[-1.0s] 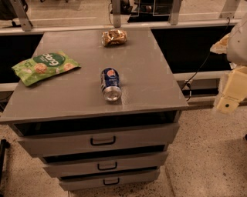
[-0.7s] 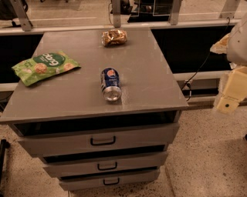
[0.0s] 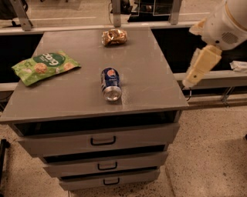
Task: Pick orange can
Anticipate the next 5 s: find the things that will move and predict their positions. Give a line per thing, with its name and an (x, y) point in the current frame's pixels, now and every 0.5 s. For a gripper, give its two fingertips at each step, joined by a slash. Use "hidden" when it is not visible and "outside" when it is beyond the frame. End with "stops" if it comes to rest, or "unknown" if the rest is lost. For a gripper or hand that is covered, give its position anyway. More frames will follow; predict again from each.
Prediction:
robot gripper: (187, 85)/(186, 75) (161, 60)/(162, 52) (150, 52)/(152, 43) (142, 50)/(144, 42) (129, 47)/(130, 39) (115, 44)/(117, 37) (110, 43)/(111, 36) (108, 45)/(110, 38) (106, 49)/(108, 40) (103, 48)/(106, 39) (103, 48)/(105, 39)

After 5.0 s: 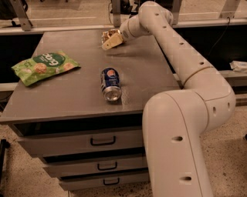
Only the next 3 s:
orange can: (114, 38) (113, 38) (108, 39) (109, 37) (111, 33) (112, 33) (110, 37)
robot gripper: (103, 48)/(105, 39) (105, 48)/(107, 39) (107, 47)/(108, 38) (110, 44)/(111, 37) (114, 41)/(114, 34) (116, 41)/(116, 34) (116, 46)/(116, 37)

